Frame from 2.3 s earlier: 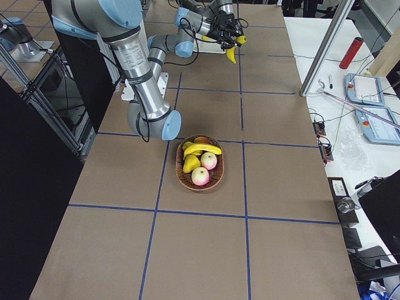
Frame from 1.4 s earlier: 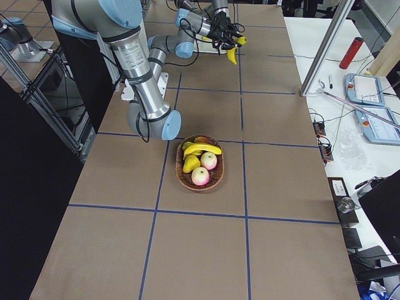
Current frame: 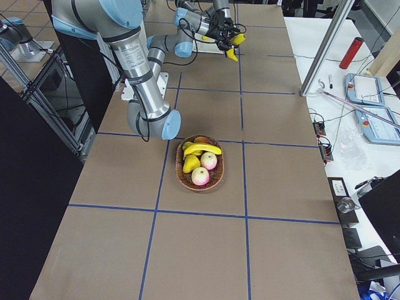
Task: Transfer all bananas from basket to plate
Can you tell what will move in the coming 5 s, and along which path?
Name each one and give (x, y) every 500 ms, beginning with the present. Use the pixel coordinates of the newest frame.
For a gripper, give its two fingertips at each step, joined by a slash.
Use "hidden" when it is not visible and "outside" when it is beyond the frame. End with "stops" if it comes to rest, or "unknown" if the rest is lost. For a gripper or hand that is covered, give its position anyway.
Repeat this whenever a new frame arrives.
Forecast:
yellow banana: (234, 46) (240, 44) (239, 41) (233, 37) (228, 34) (223, 32) (220, 30) (216, 29) stops
robot's left gripper: (227, 59)/(235, 57) (236, 55)/(244, 53) (233, 54)/(239, 53) (230, 48)/(234, 48) (226, 38)/(229, 39) (223, 31)/(224, 33) (218, 34)/(219, 37) (216, 34)/(217, 38) (214, 30)/(214, 36) (215, 26)/(216, 31) (216, 25)/(218, 30)
robot's right gripper: (240, 33)/(238, 47) (230, 28)/(229, 46) (223, 40)/(223, 55) (226, 67)/(226, 80) (225, 88)/(226, 101) (226, 96)/(226, 110) (224, 99)/(224, 113) (223, 101)/(223, 115) (220, 111)/(220, 125) (212, 127)/(213, 141) (211, 137)/(213, 151)

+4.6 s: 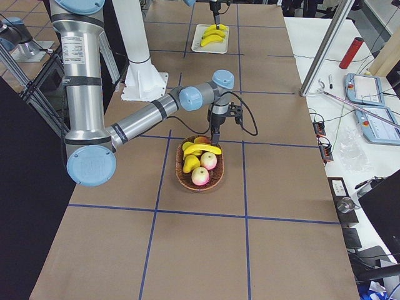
yellow banana: (202, 149) (202, 149) (202, 149) (203, 147) (206, 142) (217, 113) (229, 83) (235, 62) (237, 48) (237, 43) (236, 40)
robot's left gripper: (216, 25)/(217, 30) (216, 25)/(218, 30) (216, 25)/(218, 30) (216, 25)/(218, 29) (217, 25)/(218, 30) (216, 25)/(218, 29) (218, 28)/(223, 32) (219, 31)/(229, 32) (225, 38)/(238, 36) (222, 42)/(236, 40) (222, 47)/(236, 45)
robot's right gripper: (212, 131)/(213, 145) (211, 139)/(213, 153) (207, 142)/(209, 155) (206, 144)/(208, 154) (209, 139)/(210, 146) (213, 118)/(214, 124) (232, 77)/(232, 84) (241, 54)/(243, 61) (241, 42)/(243, 49) (241, 34)/(242, 41) (239, 33)/(240, 40)

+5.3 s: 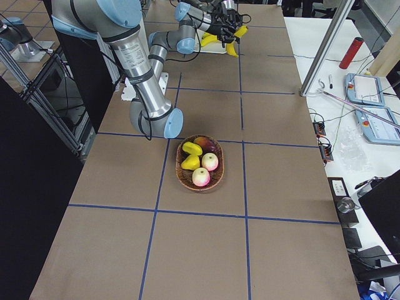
yellow banana: (234, 40) (234, 39) (233, 39) (233, 38) (233, 37) (234, 37) (235, 40) (233, 41) (230, 41) (226, 41) (222, 42)
robot's left gripper: (224, 49)/(238, 45) (223, 51)/(237, 47) (221, 52)/(236, 48) (225, 55)/(232, 53) (226, 54)/(232, 52) (227, 54)/(233, 52) (230, 56)/(236, 54) (229, 55)/(234, 54) (227, 49)/(231, 49) (225, 43)/(227, 44) (222, 39)/(224, 41)
robot's right gripper: (237, 33)/(239, 40) (237, 33)/(238, 40) (237, 32)/(238, 39) (236, 32)/(237, 39) (233, 29)/(235, 39) (228, 23)/(232, 38) (221, 23)/(226, 38) (227, 34)/(231, 48) (230, 50)/(234, 64) (230, 60)/(233, 74) (230, 70)/(233, 85)

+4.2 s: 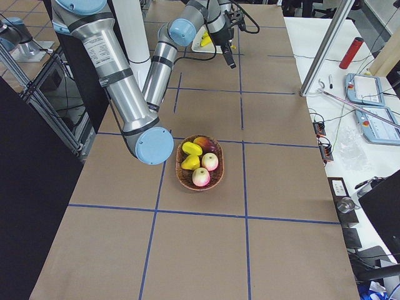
yellow banana: (229, 41) (224, 42) (220, 42) (215, 42) (215, 43) (215, 43) (215, 43) hidden hidden hidden (215, 43)
robot's left gripper: (226, 47)/(229, 47) (224, 40)/(225, 42) (221, 40)/(222, 42) (220, 39)/(220, 42) (220, 38)/(220, 42) (220, 33)/(220, 41) (221, 30)/(220, 38) (226, 14)/(224, 23) outside/(227, 2) outside outside
robot's right gripper: (230, 54)/(234, 68) (230, 66)/(233, 80) (230, 71)/(233, 86) (230, 71)/(233, 86) (230, 70)/(233, 85) (230, 70)/(232, 84) (232, 74)/(234, 88) (232, 90)/(237, 104) (234, 115)/(241, 133) (232, 140)/(237, 160) (231, 160)/(236, 181)

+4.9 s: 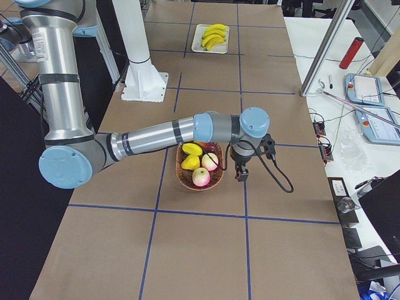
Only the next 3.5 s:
robot's right gripper: (232, 156)/(237, 177) (226, 172)/(230, 193) (221, 180)/(223, 203) (218, 185)/(219, 208) (219, 186)/(220, 209) (219, 187)/(220, 210) (220, 188)/(221, 211) (220, 192)/(221, 215)

